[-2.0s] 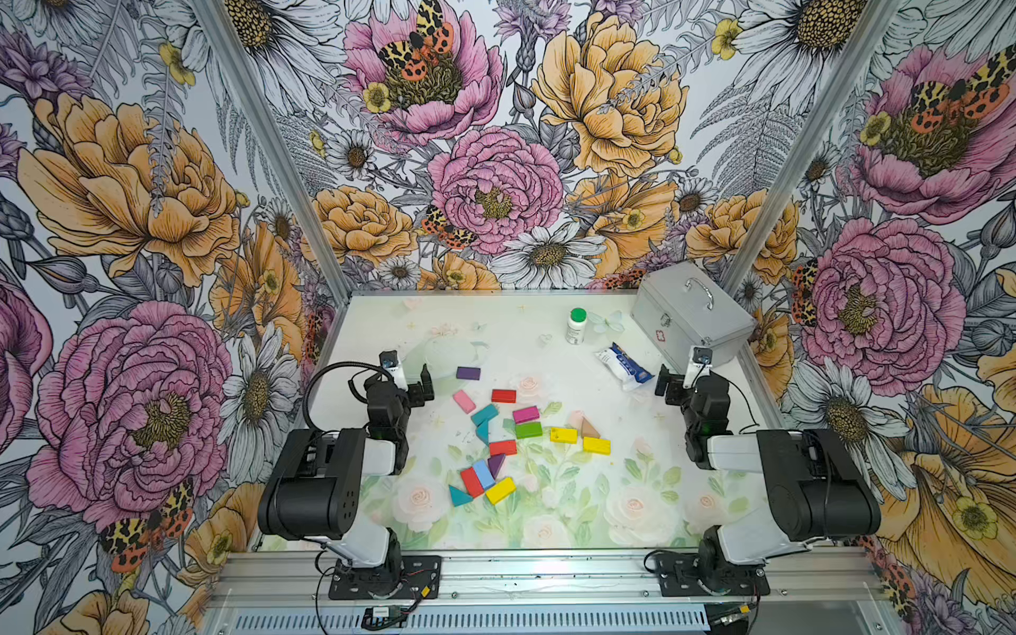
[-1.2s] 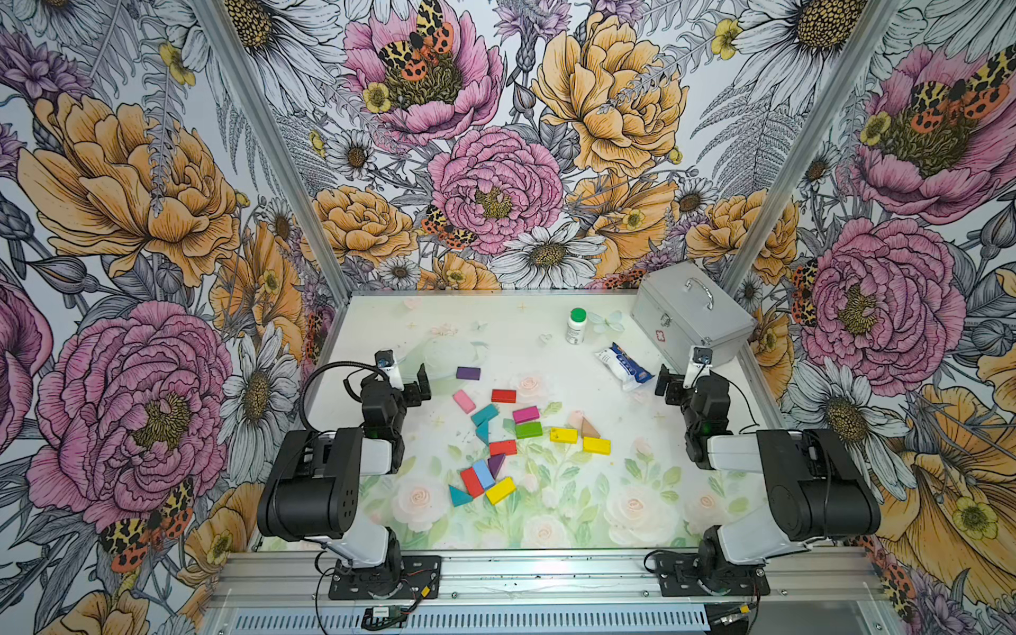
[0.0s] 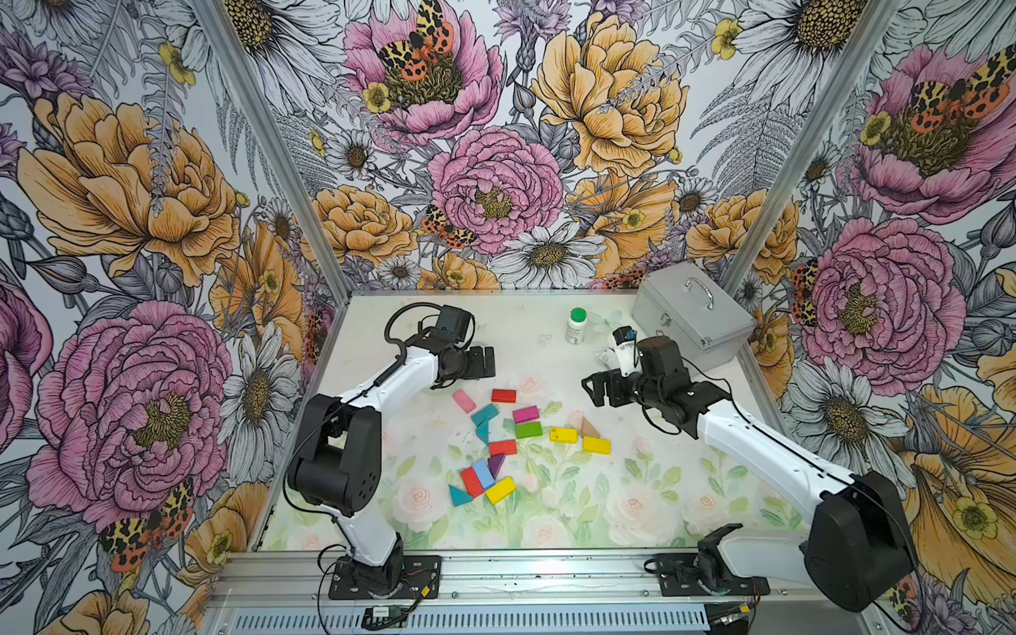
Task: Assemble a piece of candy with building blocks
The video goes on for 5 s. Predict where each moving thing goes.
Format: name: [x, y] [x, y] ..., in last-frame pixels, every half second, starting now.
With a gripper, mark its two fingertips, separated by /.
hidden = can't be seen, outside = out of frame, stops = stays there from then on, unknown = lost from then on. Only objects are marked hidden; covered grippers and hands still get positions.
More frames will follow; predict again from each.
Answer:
left gripper: [456, 373]/[491, 371] [444, 386]/[487, 383] [449, 375]/[482, 373] [458, 377]/[488, 376] [454, 380]/[494, 377] [470, 391]/[516, 389] [484, 401]/[524, 402] [490, 395]/[520, 395] [488, 380]/[521, 380] [474, 383]/[518, 383] [429, 392]/[475, 393]
right gripper: [583, 383]/[599, 405] [559, 402]/[575, 423] [552, 399]/[569, 418] [552, 394]/[570, 415] [554, 393]/[572, 413] [559, 399]/[577, 420] [564, 405]/[581, 427] [564, 405]/[581, 427] [564, 404]/[581, 426] [561, 404]/[580, 426] [550, 413]/[572, 434]

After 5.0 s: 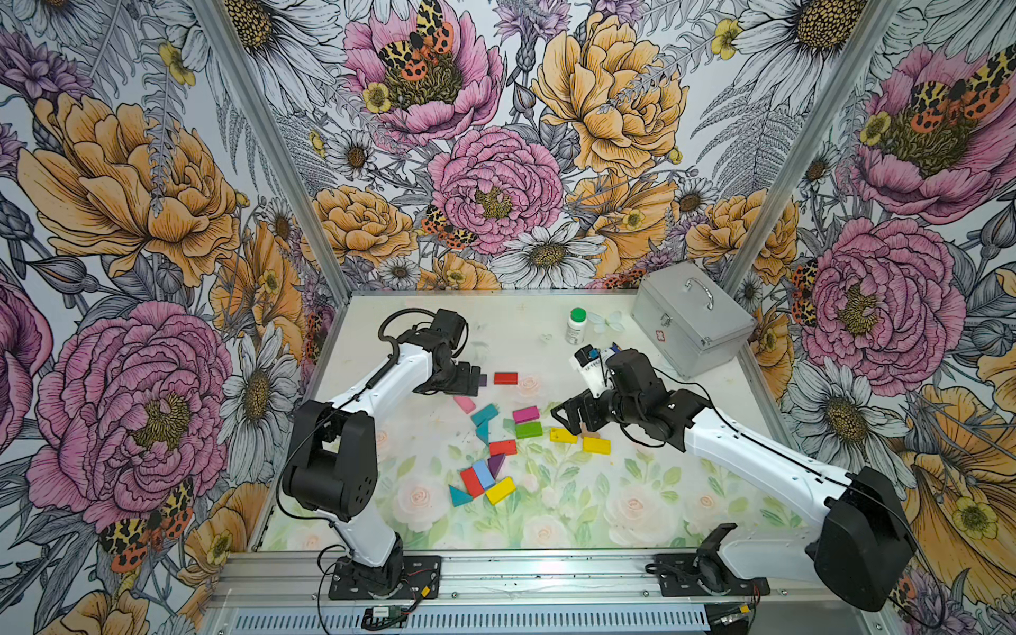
left gripper: [429, 392]/[475, 392] [433, 397]/[475, 405] [443, 398]/[475, 406] [443, 395]/[473, 402] [443, 395]/[475, 400] [447, 403]/[480, 407] [451, 406]/[485, 407] [451, 410]/[495, 410] [467, 418]/[513, 418] [472, 421]/[510, 421] [486, 418]/[519, 418]
right gripper: [551, 413]/[573, 433] [538, 424]/[560, 443] [537, 424]/[560, 443] [537, 424]/[560, 443] [538, 422]/[562, 443] [538, 422]/[562, 443] [543, 424]/[567, 445] [548, 423]/[572, 446] [551, 424]/[575, 448] stops

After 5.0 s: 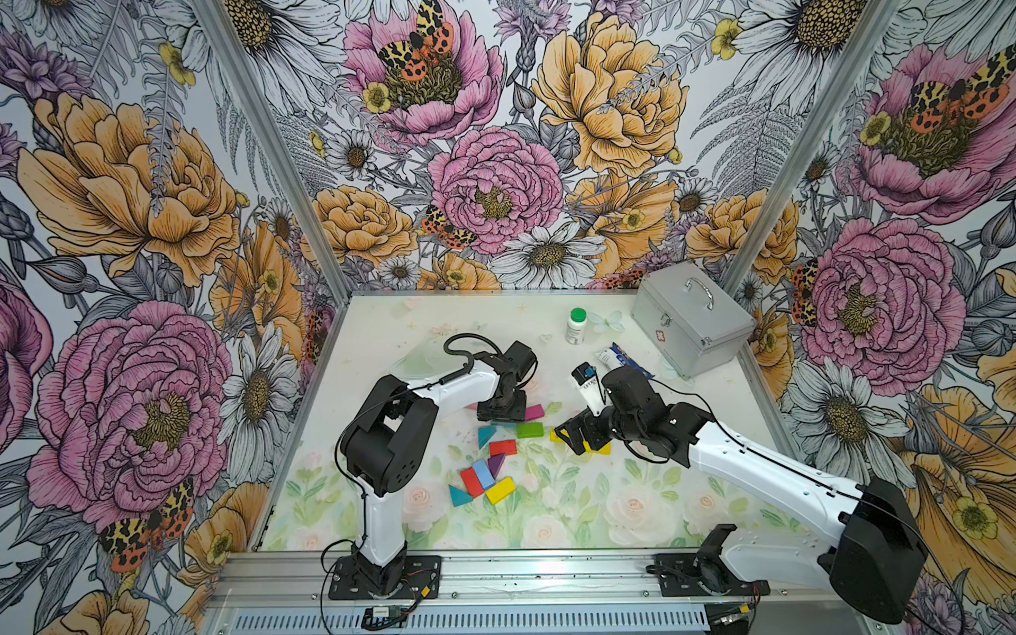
teal rectangular block: [503, 419] [506, 406] [506, 400] [506, 398] [506, 398] [506, 398] [506, 398] [506, 398] hidden hidden hidden
left gripper: [486, 418]/[519, 418] [489, 404]/[522, 404] [491, 400]/[522, 400] [491, 397]/[522, 397] [479, 395]/[522, 395] [449, 438]/[496, 440] [457, 436]/[502, 439] [471, 438]/[512, 442] [477, 443]/[519, 447] [483, 447]/[526, 453] [484, 452]/[523, 457]

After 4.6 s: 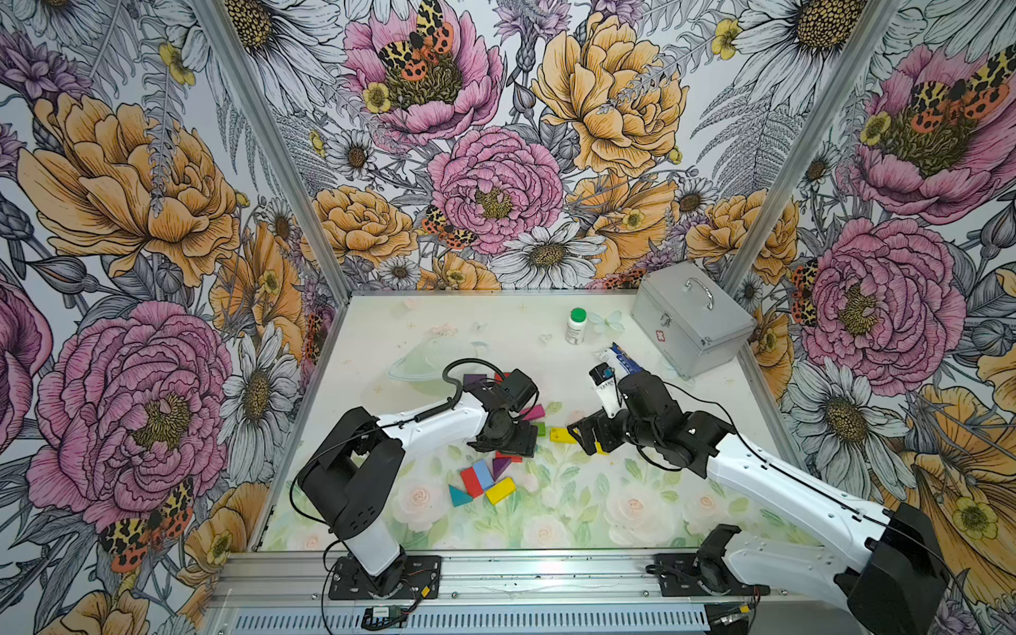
red rectangular block: [508, 454] hidden hidden hidden [470, 422] [472, 413] [472, 406] hidden hidden hidden [475, 410]
left gripper: [484, 448]/[527, 454] [484, 453]/[522, 458] [478, 450]/[513, 454] [463, 434]/[497, 439] [451, 420]/[485, 425] [452, 411]/[486, 414] [451, 408]/[486, 408] [445, 416]/[486, 416] [440, 424]/[486, 424] [465, 427]/[513, 427] [502, 422]/[544, 414]

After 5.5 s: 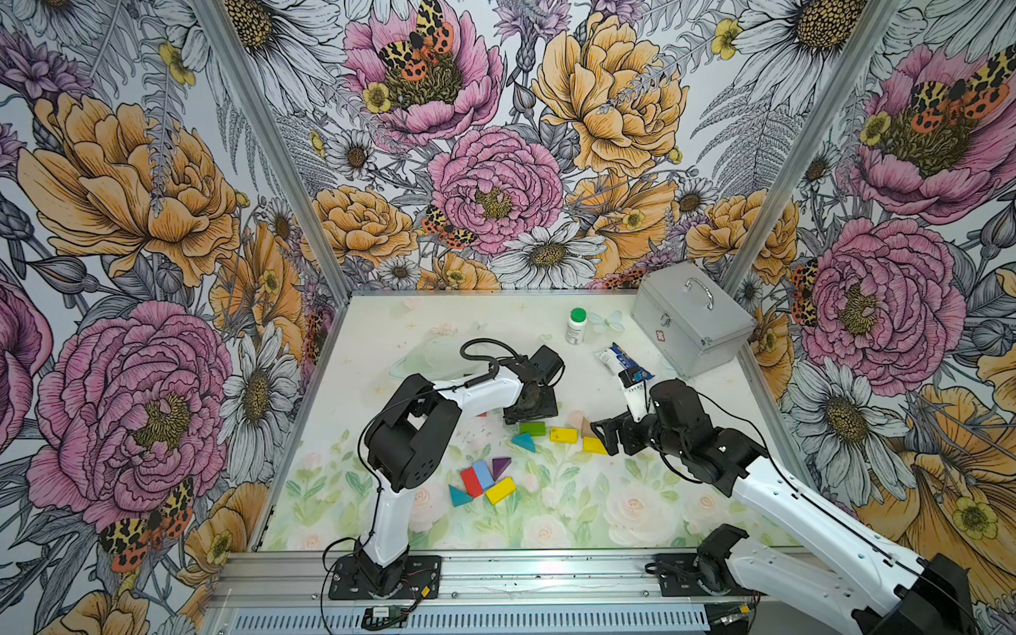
left gripper: [513, 419]/[549, 413] [502, 420]/[538, 415] [492, 420]/[526, 418] [489, 418]/[522, 418] [490, 413]/[523, 412] [492, 408]/[524, 407] [477, 414]/[513, 411] [452, 427]/[496, 421] [438, 436]/[485, 427] [446, 431]/[487, 422] [454, 419]/[492, 411]
right gripper: [591, 425]/[611, 454] [592, 423]/[613, 452] [593, 420]/[615, 450] [592, 414]/[614, 443] [591, 412]/[613, 440] [590, 409]/[612, 438] [578, 410]/[601, 437] [559, 414]/[584, 439] [538, 416]/[562, 438] [522, 413]/[546, 432] [521, 408]/[545, 425]

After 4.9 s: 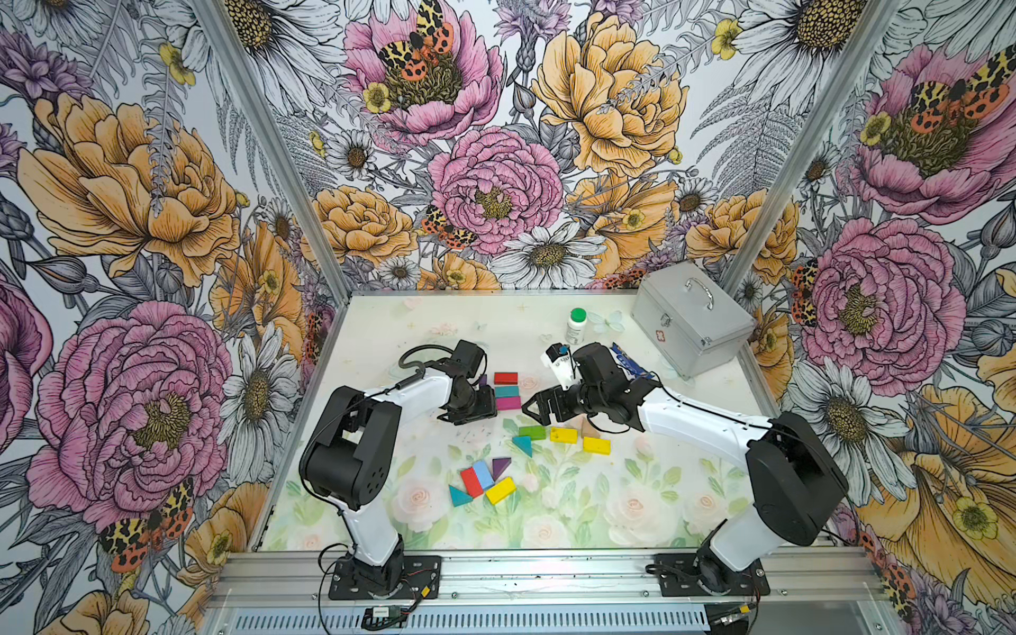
left gripper: [454, 421]/[492, 413] [456, 413]/[494, 405] [452, 411]/[489, 403] [420, 412]/[460, 395] [417, 411]/[458, 392] [414, 413]/[456, 392] [414, 413]/[456, 392] [414, 414]/[456, 394] [427, 402]/[462, 381] [444, 348]/[467, 359] [456, 345]/[477, 355]
right gripper: [521, 408]/[544, 425] [522, 408]/[546, 424] [522, 408]/[546, 424] [503, 417]/[528, 431] [487, 423]/[511, 432] [483, 426]/[507, 434] [478, 421]/[502, 429] [478, 416]/[500, 424] [478, 394]/[503, 408] [519, 395]/[543, 410] [527, 386]/[551, 403]

